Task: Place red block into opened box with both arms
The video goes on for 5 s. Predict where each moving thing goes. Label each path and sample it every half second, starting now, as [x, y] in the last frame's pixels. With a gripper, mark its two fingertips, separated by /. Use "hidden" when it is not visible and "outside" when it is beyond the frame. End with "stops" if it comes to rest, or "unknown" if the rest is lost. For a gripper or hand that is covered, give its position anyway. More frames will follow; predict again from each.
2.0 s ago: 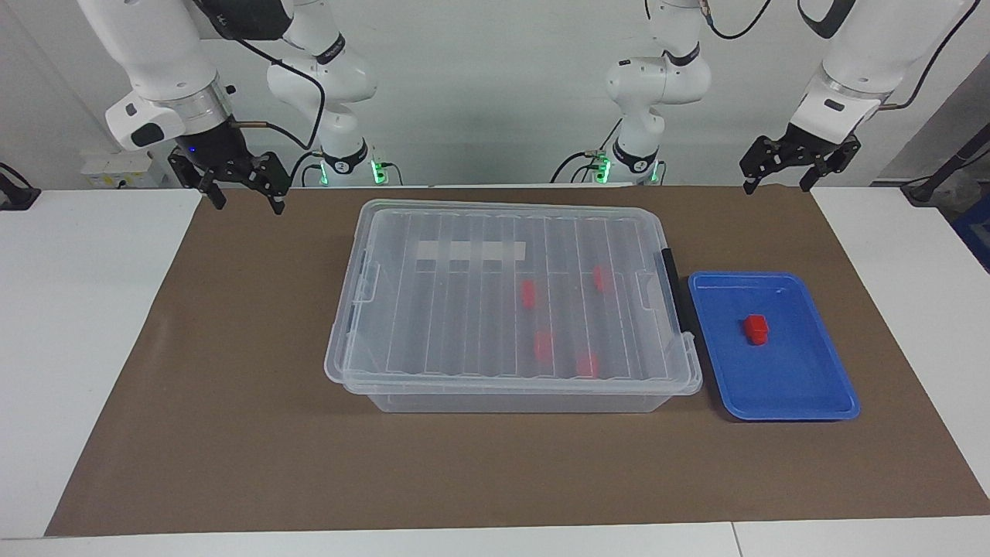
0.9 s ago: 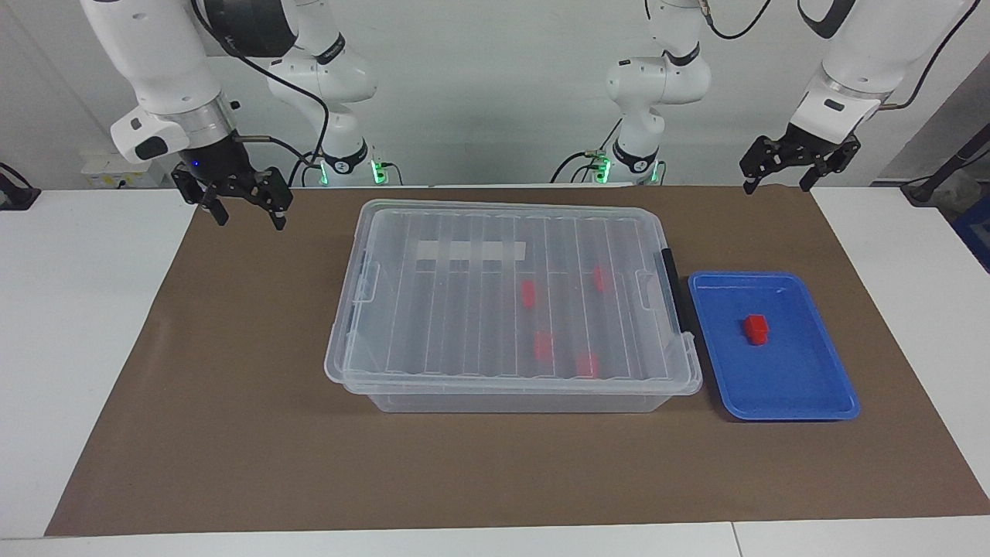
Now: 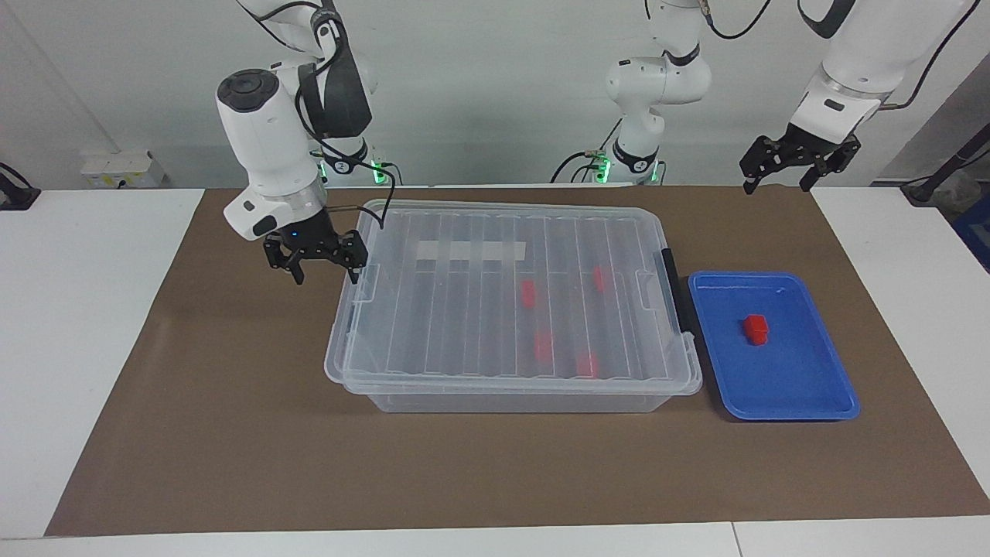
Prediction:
clear plastic box lid: [510, 294] [510, 294] [485, 294] [465, 294] [434, 294] [402, 292] [387, 292] stops
robot's left gripper: [752, 189]/[805, 186] [752, 189]/[805, 186] [752, 189]/[805, 186] [752, 189]/[804, 186] [767, 204]/[818, 200] [750, 269]/[796, 269] [745, 310]/[789, 312] [748, 321]/[789, 323] [747, 322]/[783, 324] [753, 325]/[768, 326] [758, 316]/[773, 317]
robot's right gripper: [317, 286]/[367, 285] [311, 284]/[359, 283] [282, 287]/[331, 285] [248, 289]/[298, 283] [224, 289]/[274, 282] [205, 289]/[256, 280] [193, 287]/[245, 279] [187, 285]/[238, 278] [200, 273]/[252, 271] [208, 239]/[265, 242] [197, 217]/[256, 220]

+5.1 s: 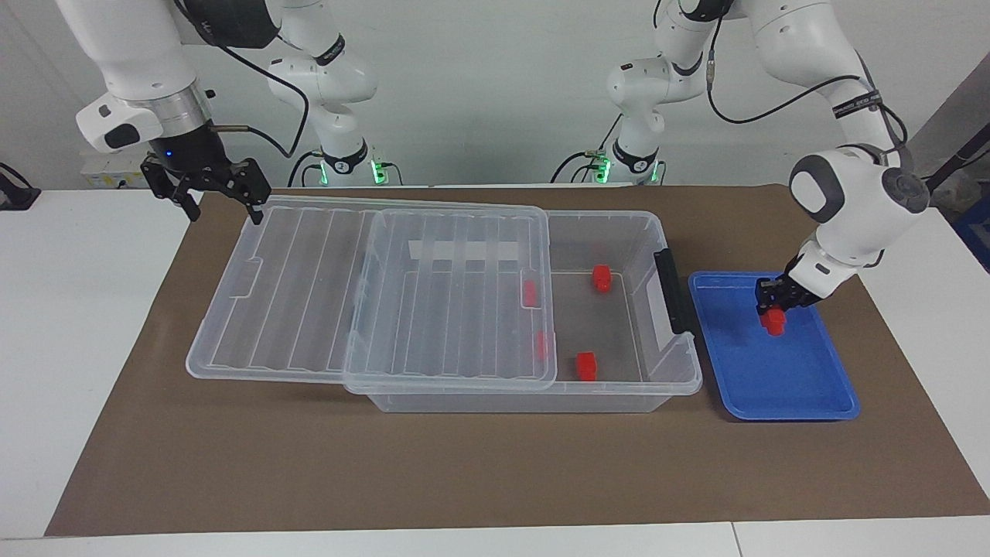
clear plastic box lid: [381, 292] [381, 292] [381, 292] [381, 292] [381, 292] [381, 292] [381, 292] [381, 292] [385, 292] [416, 292] [468, 294]
red block: [773, 320] [764, 284] [694, 283] [630, 288] [607, 300] [589, 312] stops
robot's left gripper: [762, 311]/[777, 312] [752, 274]/[765, 272] [656, 268]/[669, 264] [604, 286]/[618, 282] [587, 298]/[600, 295] [574, 309]/[587, 307] [570, 311]/[592, 308] [572, 302]/[611, 294] [619, 253]/[662, 243] [741, 215]/[787, 209] [765, 208]/[811, 203]
robot's right gripper: [198, 217]/[256, 220] [207, 213]/[263, 217] [209, 212]/[265, 216] [209, 212]/[265, 216] [201, 225]/[254, 229] [189, 258]/[209, 260] [189, 277]/[190, 278] [200, 287]/[201, 287] [215, 290]/[215, 290] [244, 292]/[245, 292] [301, 291]/[302, 291]

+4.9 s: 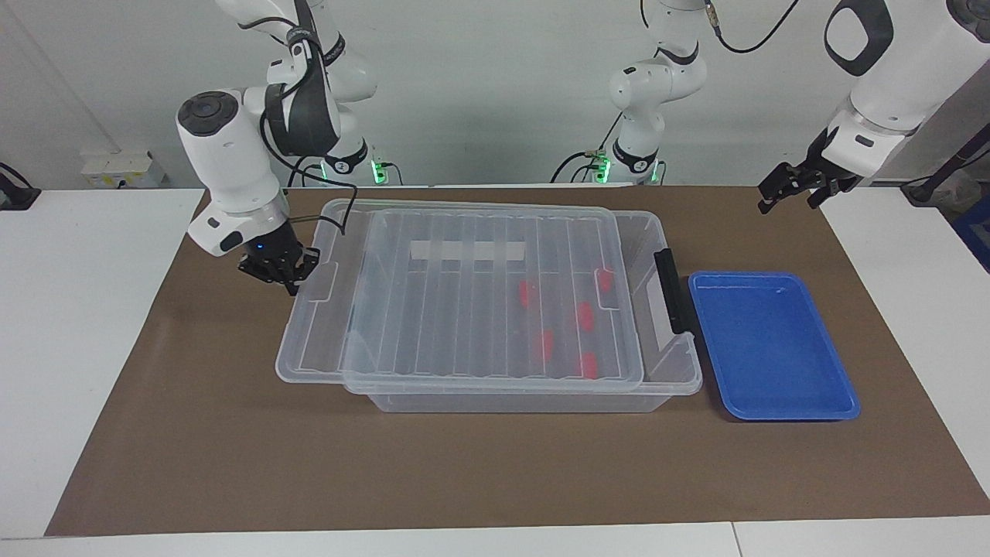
clear plastic box lid: [464, 294] [498, 294] [512, 294] stops
robot's left gripper: [766, 208]/[812, 203] [733, 208]/[783, 207] [707, 206]/[758, 208] [713, 206]/[763, 208] [717, 207]/[767, 207] [725, 206]/[775, 206] [728, 205]/[777, 205] [729, 205]/[779, 205] [726, 202]/[776, 203] stops
robot's right gripper: [294, 292]/[295, 292] [336, 287]/[336, 287] [342, 285]/[343, 285] [315, 274]/[318, 274] [228, 257]/[270, 261] [175, 231]/[230, 238] [182, 218]/[236, 227] [183, 217]/[237, 225] [191, 208]/[245, 216] [207, 206]/[262, 212] [207, 206]/[262, 212]

